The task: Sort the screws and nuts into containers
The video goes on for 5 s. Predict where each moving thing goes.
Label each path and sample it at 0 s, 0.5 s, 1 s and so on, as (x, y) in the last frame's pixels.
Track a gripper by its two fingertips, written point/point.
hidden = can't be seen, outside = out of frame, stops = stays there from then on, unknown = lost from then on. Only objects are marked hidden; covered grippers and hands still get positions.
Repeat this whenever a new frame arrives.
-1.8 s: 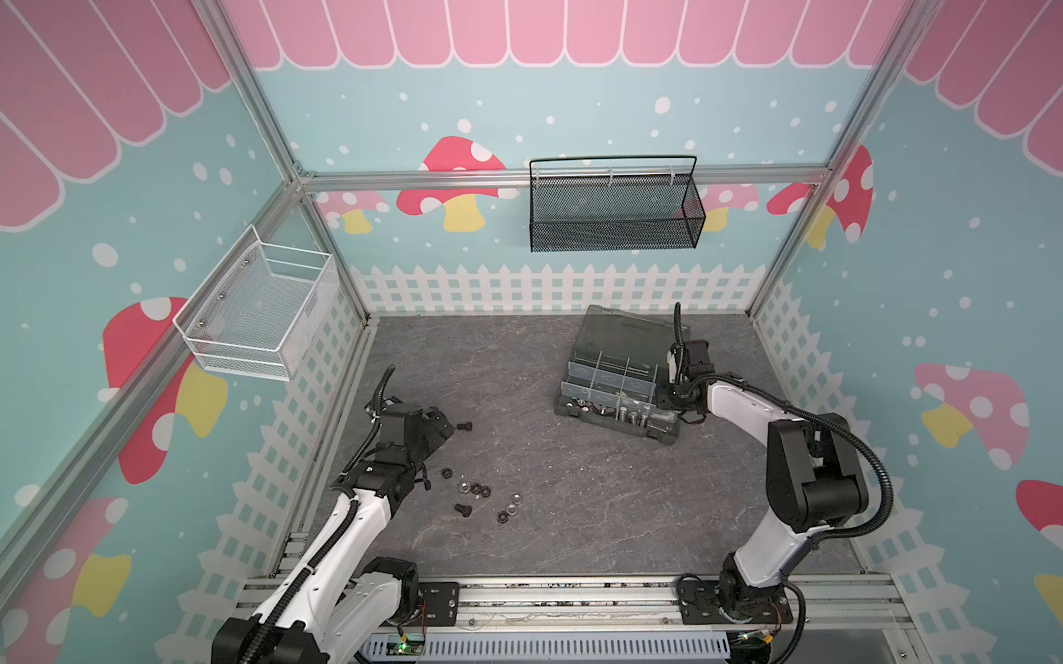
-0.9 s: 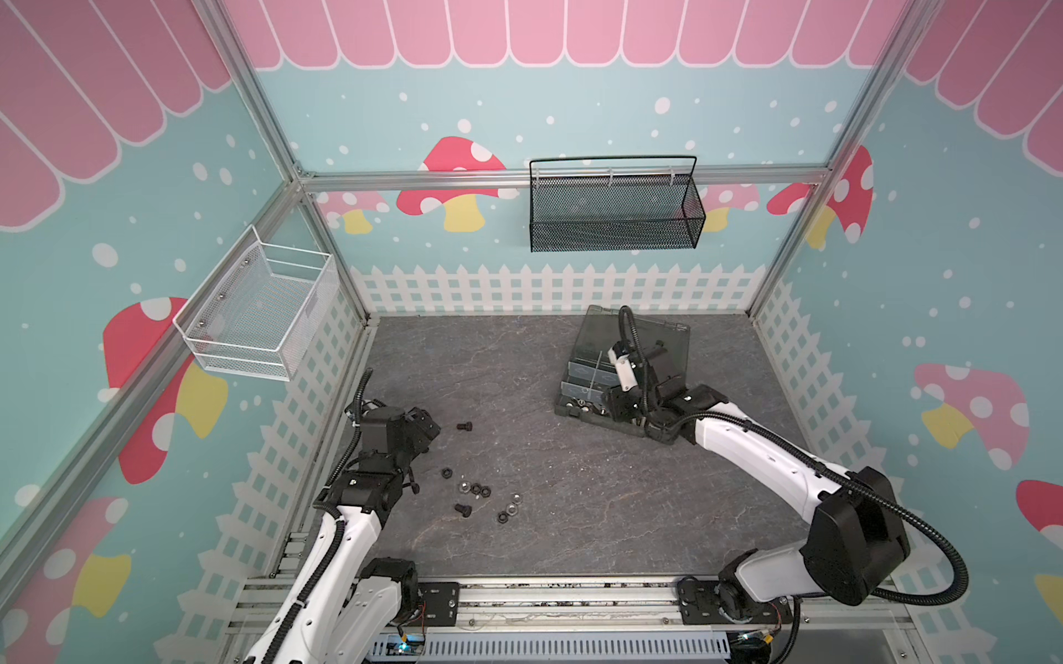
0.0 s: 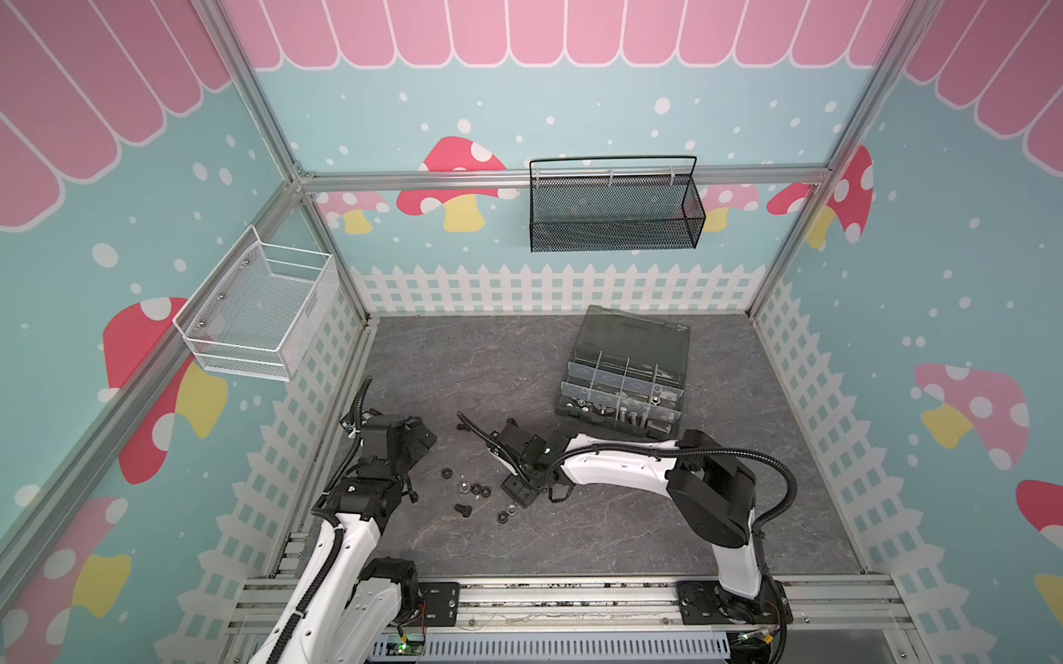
right gripper: (505, 491)/(518, 501) (502, 490)/(517, 501) (510, 493)/(523, 504) (517, 496)/(529, 506) (520, 498)/(529, 505) (530, 493)/(539, 500) (564, 466)/(572, 472) (622, 420)/(626, 417) (657, 402)/(660, 394) (660, 400)/(665, 391) (662, 399)/(667, 387)

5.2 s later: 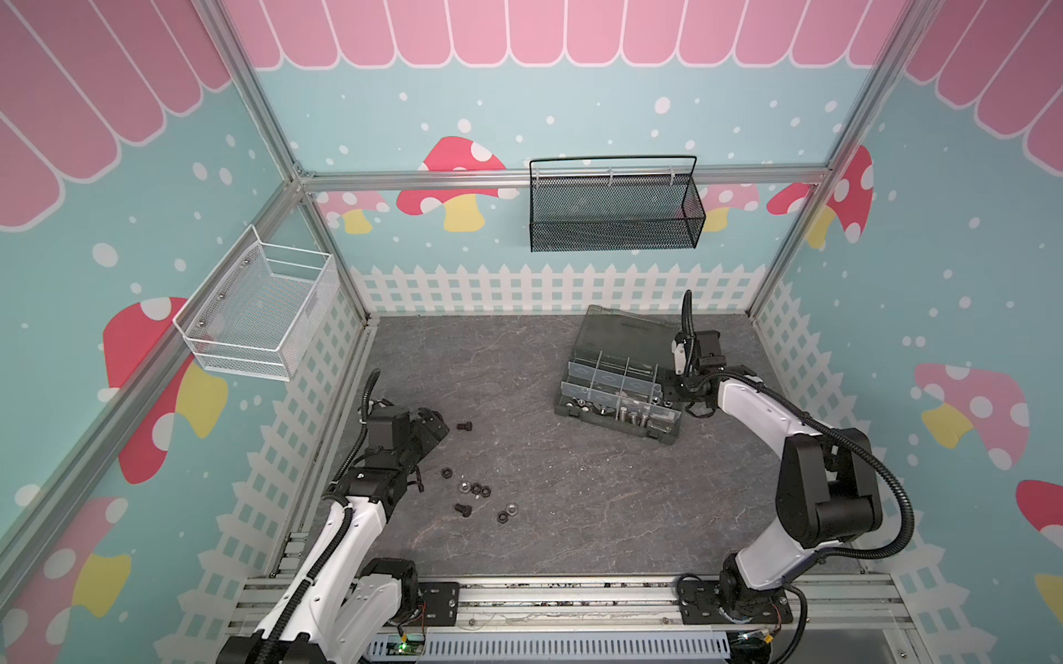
right gripper: (663, 398)/(668, 385) (610, 406)/(619, 396) (542, 448)/(553, 452) (505, 495)/(518, 506) (501, 509)/(515, 519) (500, 509)/(514, 517) (503, 507)/(513, 514) (503, 506)/(513, 513) (508, 500)/(517, 506) (561, 442)/(568, 448) (632, 413)/(637, 409)

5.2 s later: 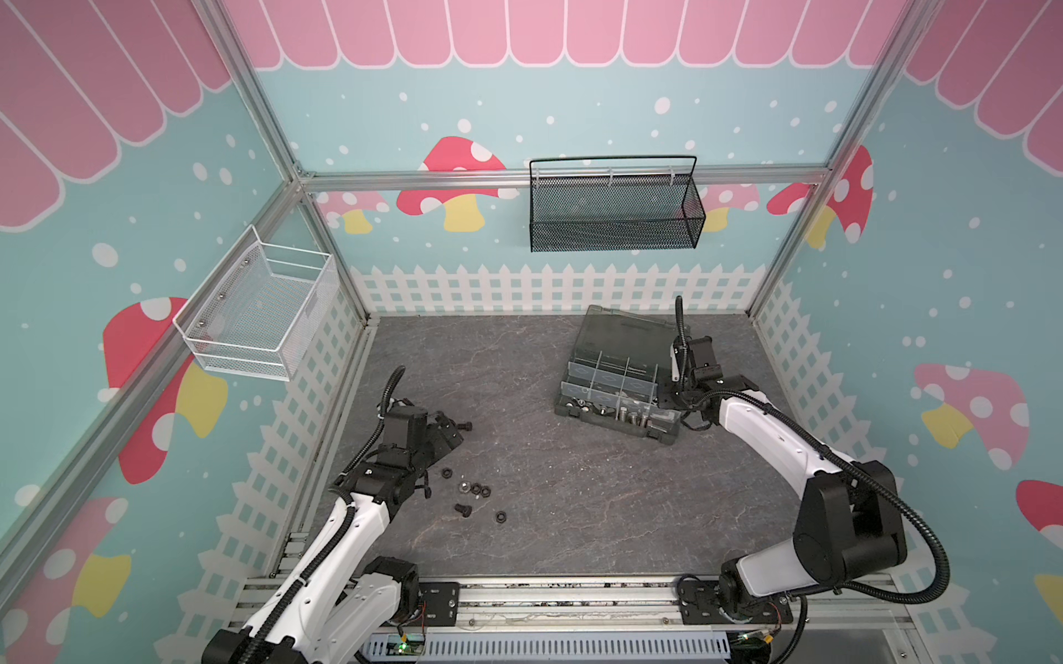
left gripper: (447, 417)/(463, 438) (447, 417)/(463, 438) (450, 420)/(465, 442) (453, 425)/(468, 447) (463, 470)/(478, 480) (460, 481)/(478, 486) stops

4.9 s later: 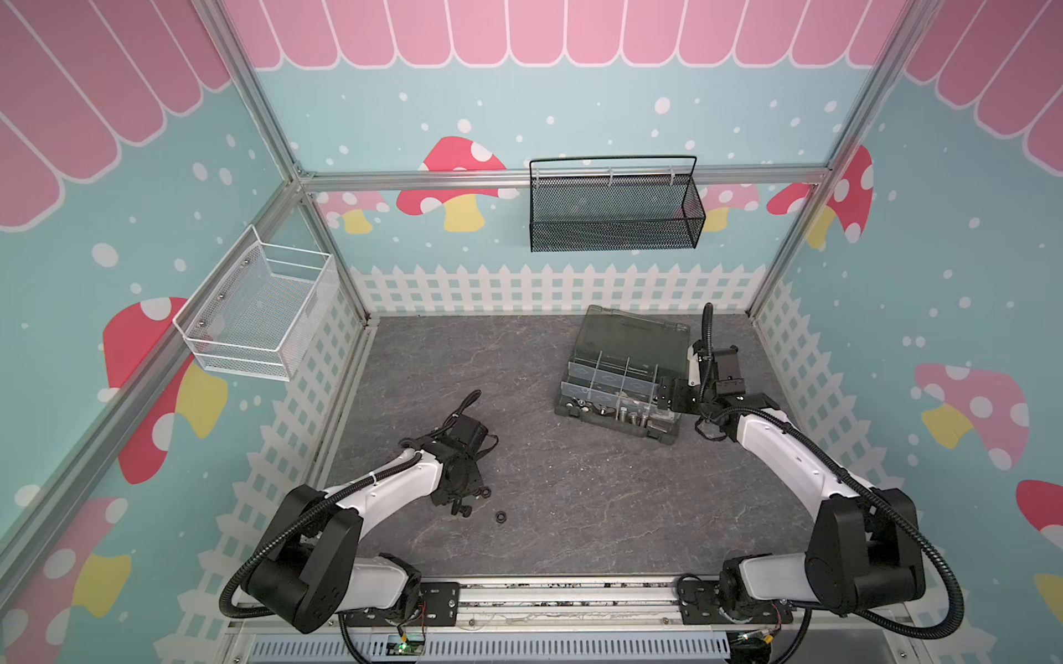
left gripper: (460, 483)/(473, 488) (460, 485)/(470, 490) (465, 478)/(475, 483) (491, 444)/(501, 449) (579, 402)/(588, 408) (647, 391)/(656, 396) (655, 392)/(665, 398) (640, 387)/(651, 393) (560, 387)/(573, 399) (463, 414)/(477, 425) (431, 434)/(448, 440)
right gripper: (673, 405)/(676, 388) (673, 405)/(676, 388) (673, 406)/(677, 388) (677, 408)/(682, 388) (688, 400)/(695, 377) (702, 399)/(712, 374) (704, 402)/(714, 375) (703, 400)/(714, 373) (701, 399)/(712, 373) stops

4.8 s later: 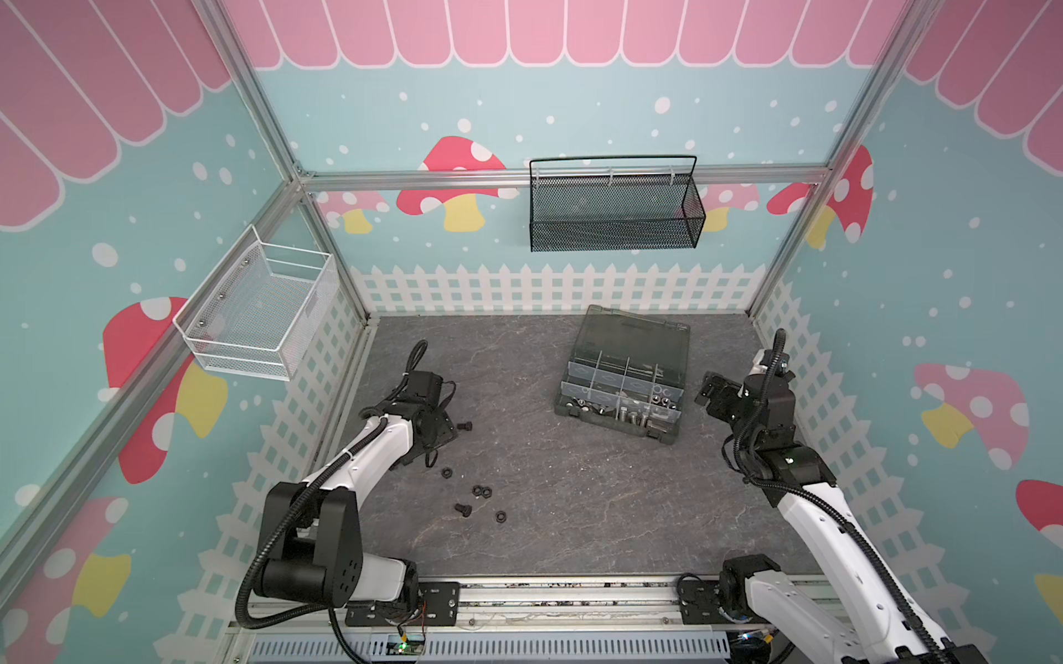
left gripper: (437, 430)/(453, 438) (423, 440)/(440, 444) (421, 443)/(435, 446) (422, 445)/(432, 448) (469, 421)/(478, 425) (528, 390)/(536, 397) (568, 370)/(576, 377) (578, 367)/(586, 373) (576, 372)/(591, 378) (546, 380)/(560, 390) (516, 392)/(529, 403)

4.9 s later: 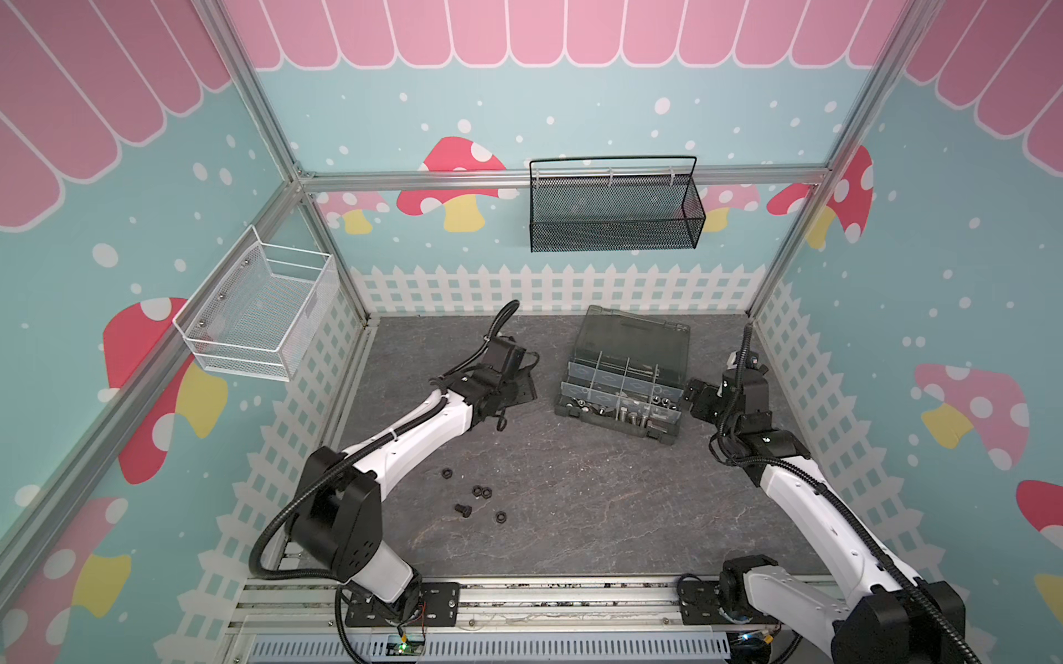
left gripper: (522, 387)/(535, 398) (492, 411)/(507, 419) (470, 424)/(486, 429) (461, 424)/(478, 427) (460, 426)/(474, 429) (462, 425)/(472, 428) (496, 411)/(506, 415) (559, 384)/(568, 389) (576, 373)/(589, 379) (568, 373)/(582, 381) (488, 415)/(501, 426)

